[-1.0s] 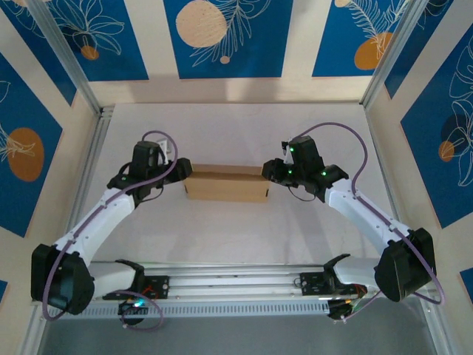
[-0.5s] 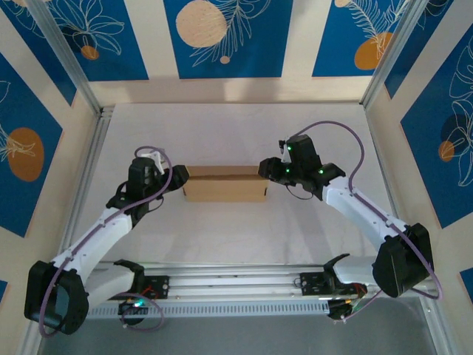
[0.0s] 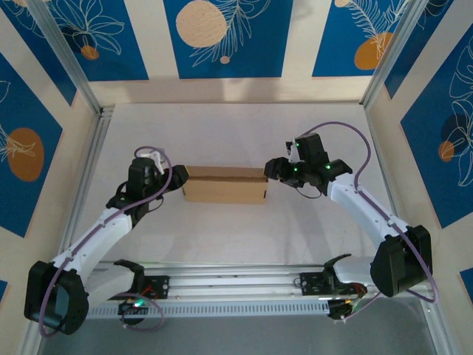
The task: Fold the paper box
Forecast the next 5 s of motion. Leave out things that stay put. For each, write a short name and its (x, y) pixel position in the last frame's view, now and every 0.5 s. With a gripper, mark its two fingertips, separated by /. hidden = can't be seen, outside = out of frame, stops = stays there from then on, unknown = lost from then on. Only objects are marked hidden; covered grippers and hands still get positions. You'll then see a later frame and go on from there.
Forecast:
brown cardboard box: (225, 185) (224, 183) (223, 181) (223, 183) (222, 180) (222, 182) (224, 197) (227, 193) (230, 189) (234, 186) (234, 186)
robot's left gripper: (177, 174)/(185, 170) (179, 174)/(183, 172) (180, 172)/(182, 171) (175, 176)/(182, 172) (180, 172)/(180, 171) (179, 174)/(180, 174) (175, 209)/(182, 205) (174, 200)/(185, 196) (187, 189)/(195, 185) (191, 184)/(203, 179) (147, 142)/(176, 144)
robot's right gripper: (266, 172)/(277, 176) (266, 173)/(269, 175) (265, 171)/(266, 172) (265, 171)/(268, 173) (264, 169)/(266, 170) (265, 174)/(268, 174) (272, 199)/(278, 200) (263, 196)/(274, 199) (261, 192)/(269, 194) (267, 183)/(280, 188) (287, 142)/(314, 144)

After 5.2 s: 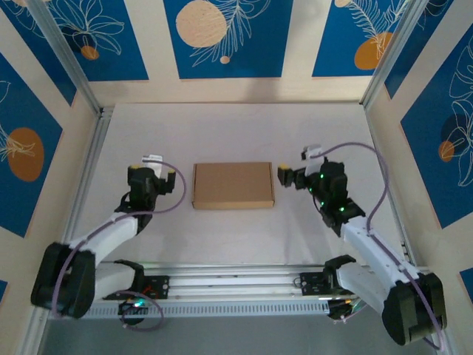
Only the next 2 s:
robot's right gripper: (283, 164)/(308, 156) (299, 176)/(322, 174) (298, 164)/(321, 163) stops

